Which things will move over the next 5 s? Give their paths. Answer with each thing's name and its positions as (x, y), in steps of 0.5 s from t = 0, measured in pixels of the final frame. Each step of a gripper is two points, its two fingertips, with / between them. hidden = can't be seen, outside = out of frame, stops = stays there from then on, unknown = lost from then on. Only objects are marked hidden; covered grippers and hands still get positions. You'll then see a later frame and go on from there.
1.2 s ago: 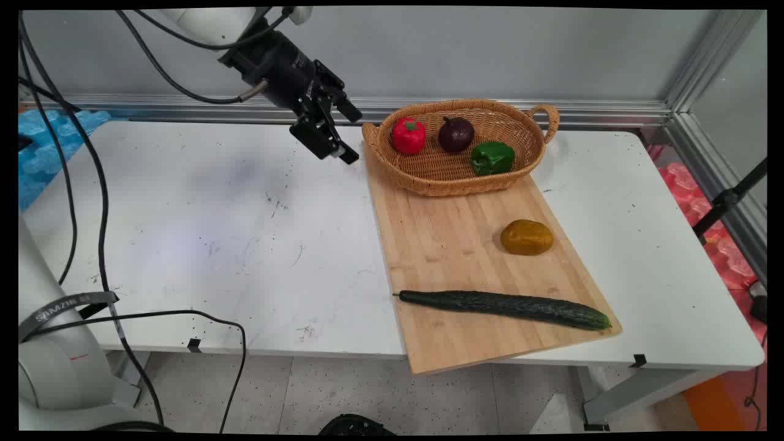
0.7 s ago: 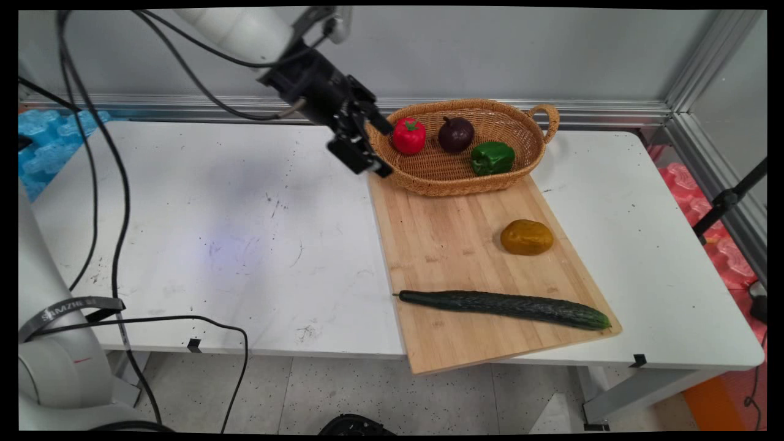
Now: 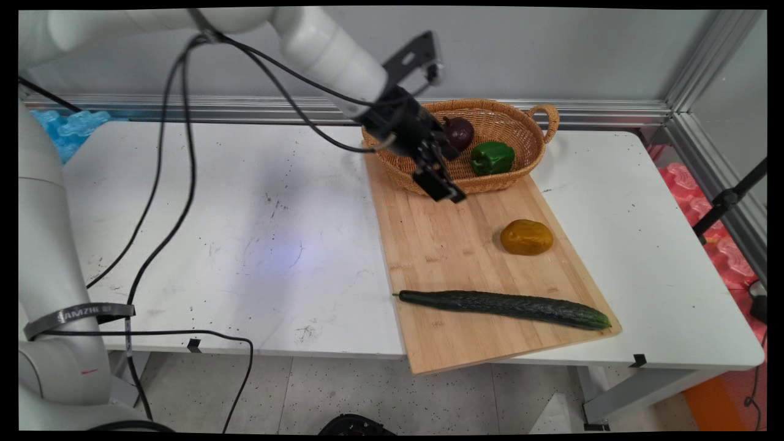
yellow-brown potato: (527, 236) (527, 236) (527, 236) (527, 236) (528, 234) (531, 219) (522, 186) (492, 149) (454, 125) (442, 126) (442, 142)
robot gripper: (461, 198)/(454, 154) (493, 219)/(485, 178) (518, 238)/(510, 198) (527, 248)/(520, 214) (533, 248)/(527, 223) (535, 233)/(529, 211) (527, 200)/(524, 178) (500, 162)/(499, 142) (463, 135)/(463, 118) (451, 136)/(451, 118) (451, 151)/(450, 134)

